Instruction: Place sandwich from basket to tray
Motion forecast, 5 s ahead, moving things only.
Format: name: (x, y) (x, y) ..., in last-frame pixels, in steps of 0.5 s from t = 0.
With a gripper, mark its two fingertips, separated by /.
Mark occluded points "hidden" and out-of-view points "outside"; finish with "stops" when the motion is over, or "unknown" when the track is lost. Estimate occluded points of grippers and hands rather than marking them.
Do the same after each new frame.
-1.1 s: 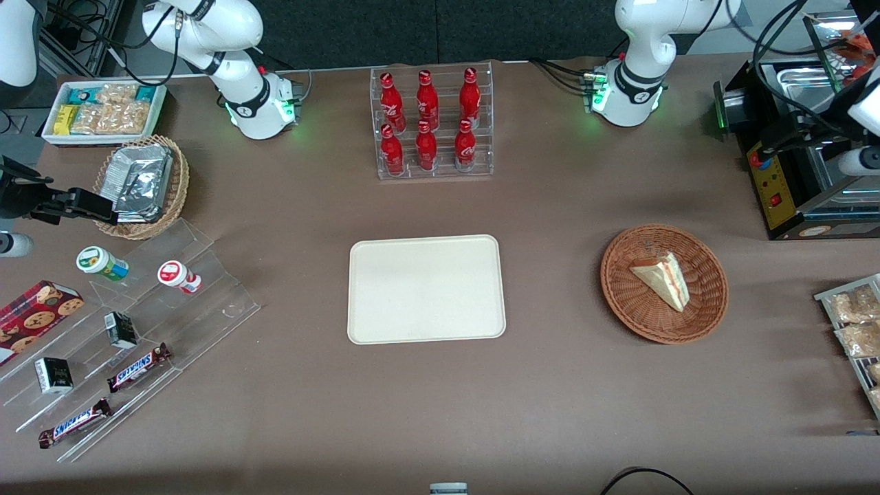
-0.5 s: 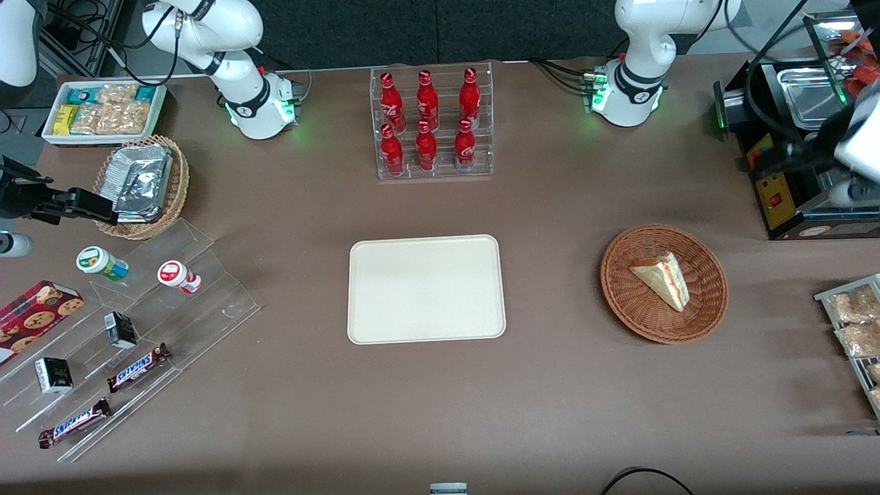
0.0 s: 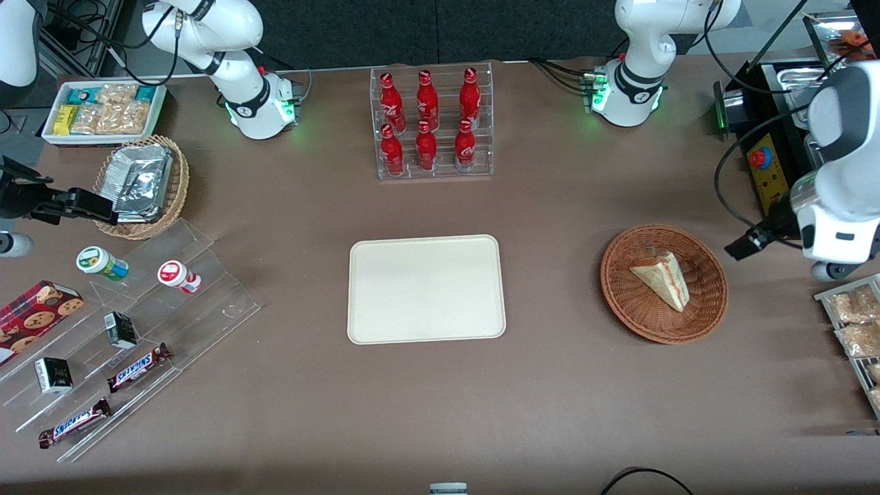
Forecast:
triangular sandwich: (663, 279) (663, 279) (663, 280) (663, 282) (663, 283) (663, 274) (610, 258) (541, 278) (477, 275) (462, 277) (455, 281)
gripper: (731, 250)/(768, 222) (706, 287)/(725, 252) (676, 293)/(693, 260) (663, 288)/(680, 257) (656, 282)/(670, 260) (662, 266)/(669, 258) (612, 242)/(618, 238) (536, 253)/(543, 251) (471, 252)/(478, 251) (452, 258)/(458, 256) (453, 264)/(459, 263)

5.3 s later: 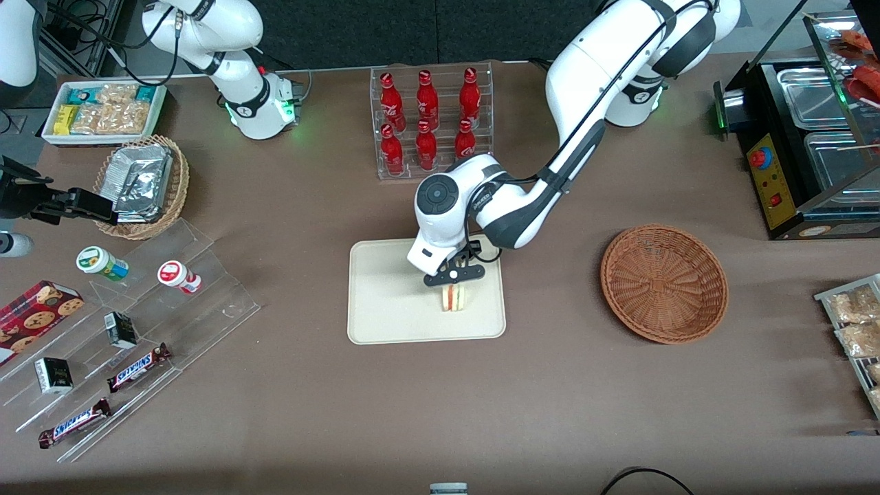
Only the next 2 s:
gripper: (449, 267)/(460, 265) (440, 271)/(478, 262) (518, 273)/(561, 251) (617, 253)/(664, 227) (735, 199)/(793, 187)

